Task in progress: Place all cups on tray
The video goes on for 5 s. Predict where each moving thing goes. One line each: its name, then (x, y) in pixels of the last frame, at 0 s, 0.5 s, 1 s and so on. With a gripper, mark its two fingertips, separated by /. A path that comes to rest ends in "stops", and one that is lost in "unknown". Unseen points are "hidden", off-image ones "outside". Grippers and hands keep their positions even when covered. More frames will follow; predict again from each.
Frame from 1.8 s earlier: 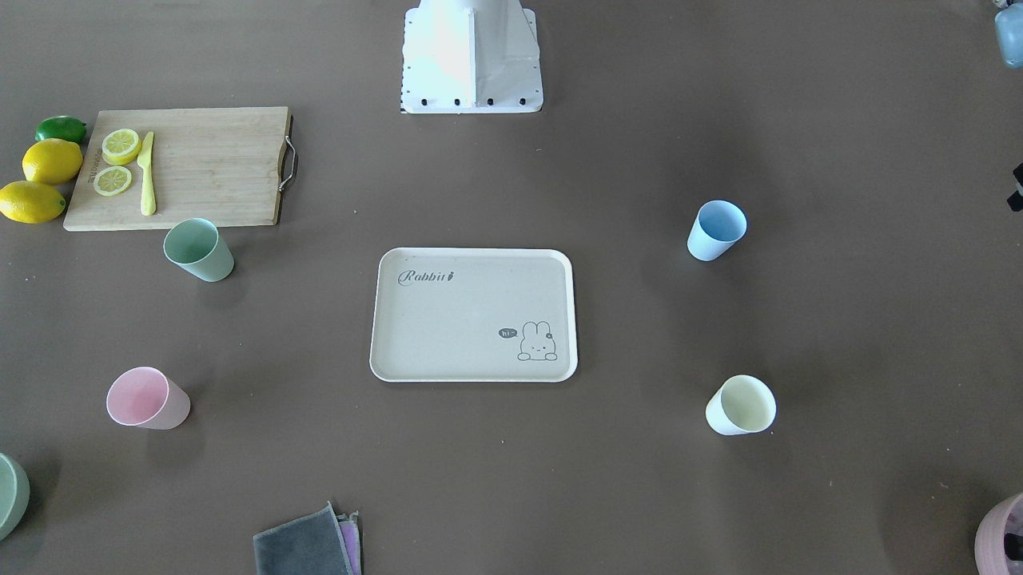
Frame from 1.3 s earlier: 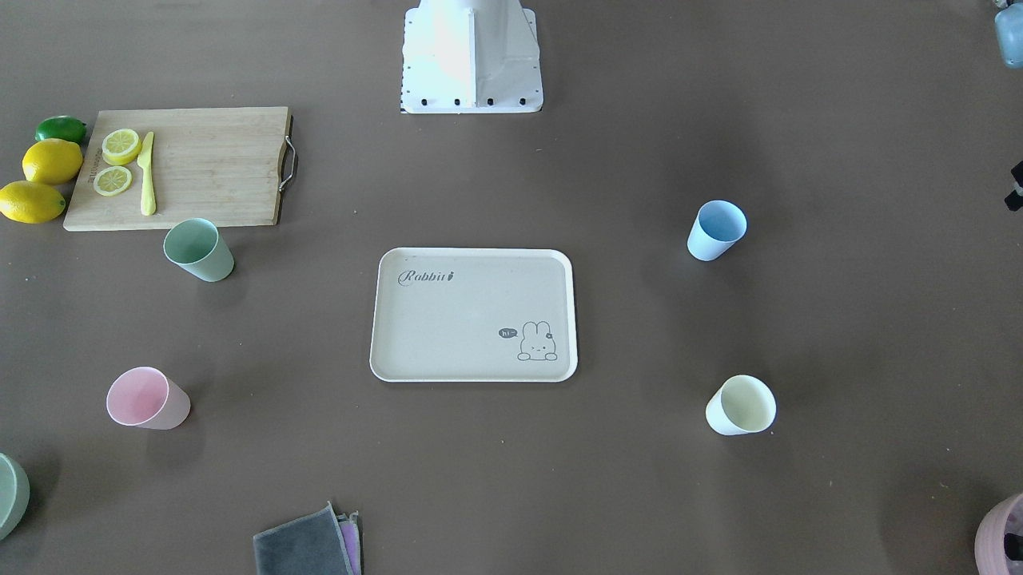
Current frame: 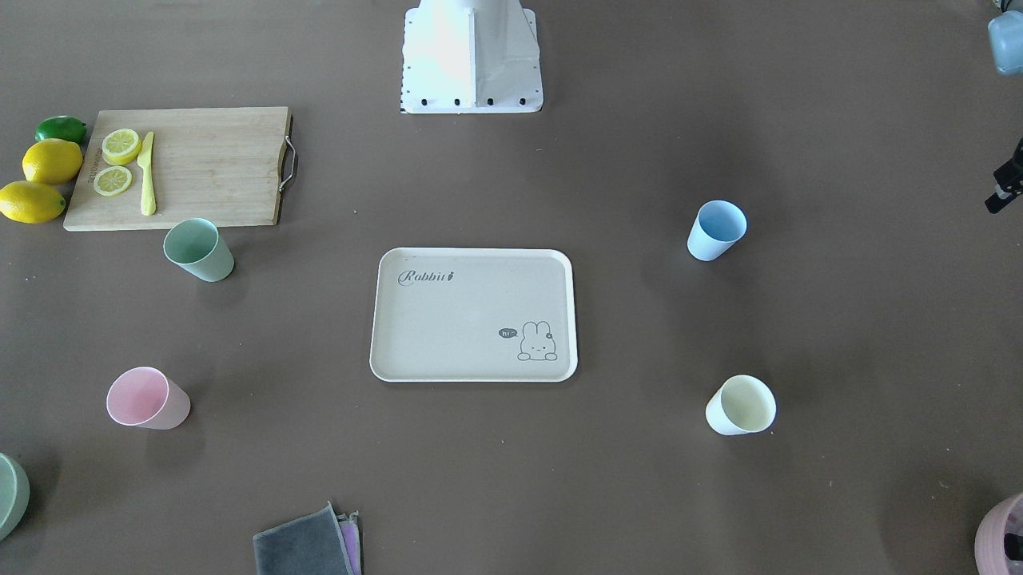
green cup: (198, 249) (198, 249) (198, 249) (198, 249) (212, 251) (252, 257) (292, 263) (335, 263) (379, 262) (396, 260) (399, 265)
blue cup: (716, 230) (716, 230) (716, 230) (716, 230) (716, 230) (716, 230) (716, 230) (716, 230) (716, 230) (715, 235) (656, 249)
robot's left gripper: outside/(994, 209) outside/(976, 212) outside/(969, 209) outside/(968, 208) outside/(967, 208) (969, 216)/(916, 209) (867, 211)/(816, 207) (784, 219)/(738, 216) (766, 232)/(724, 229) (743, 233)/(741, 233) (701, 235)/(700, 235)
robot's right gripper: outside (33, 270)/outside (148, 257)/(92, 277) (183, 248)/(132, 268) (192, 248)/(157, 264) (193, 257)/(191, 258) (265, 271)/(263, 272) (335, 275)/(334, 275) (365, 271)/(363, 272) (378, 268)/(376, 268) (384, 273)/(381, 273)

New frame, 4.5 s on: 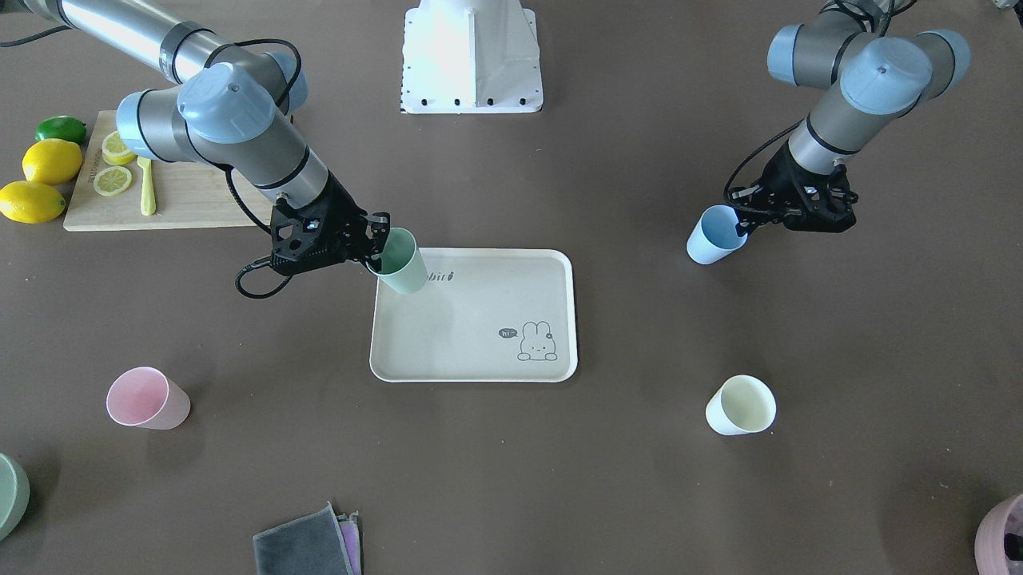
blue cup: (716, 235) (657, 249) (598, 263) (539, 277) stops
pink cup: (147, 398) (147, 398) (147, 398) (147, 398) (147, 398) (152, 395) (159, 391) (166, 387) (268, 359) (370, 332) (399, 323)
robot's left gripper: (744, 233)/(741, 233) (702, 235)/(701, 235) (609, 265)/(608, 265) (558, 273)/(555, 273) (613, 275)/(562, 273) (668, 282)/(607, 279) (748, 307)/(684, 302) (814, 341)/(748, 339) (827, 379)/(762, 381) (823, 407)/(762, 410) (779, 410)/(753, 411)
robot's right gripper: (378, 268)/(376, 268) (384, 272)/(381, 273) (386, 273)/(339, 284) (284, 309)/(225, 321) (195, 364)/(135, 370) (159, 386)/(97, 390) (155, 390)/(102, 391) (152, 390)/(146, 390) (248, 378)/(246, 378) (352, 335)/(350, 335) (388, 318)/(379, 318)

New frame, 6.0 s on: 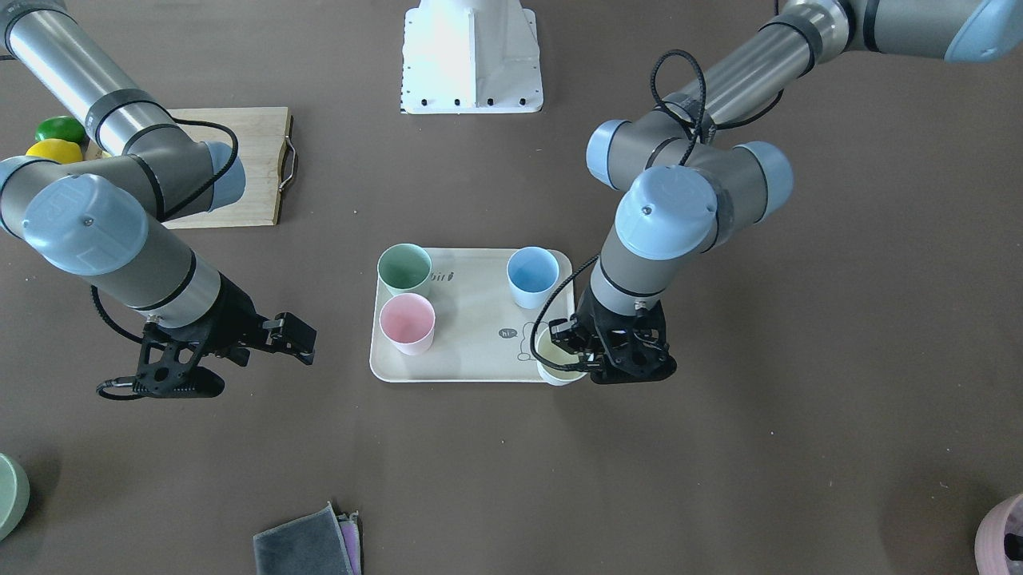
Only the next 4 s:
cream cup: (561, 353) (540, 342) (526, 334) stops
robot's left gripper: (591, 359)/(588, 360) (565, 340)/(541, 340) (717, 354)/(653, 348) (920, 317)/(847, 305) outside/(964, 231) outside/(987, 210) outside/(984, 199) stops
robot's right gripper: (313, 357)/(253, 359) (269, 366)/(208, 370) (227, 372)/(165, 376) (79, 372)/(14, 384) outside outside outside outside outside

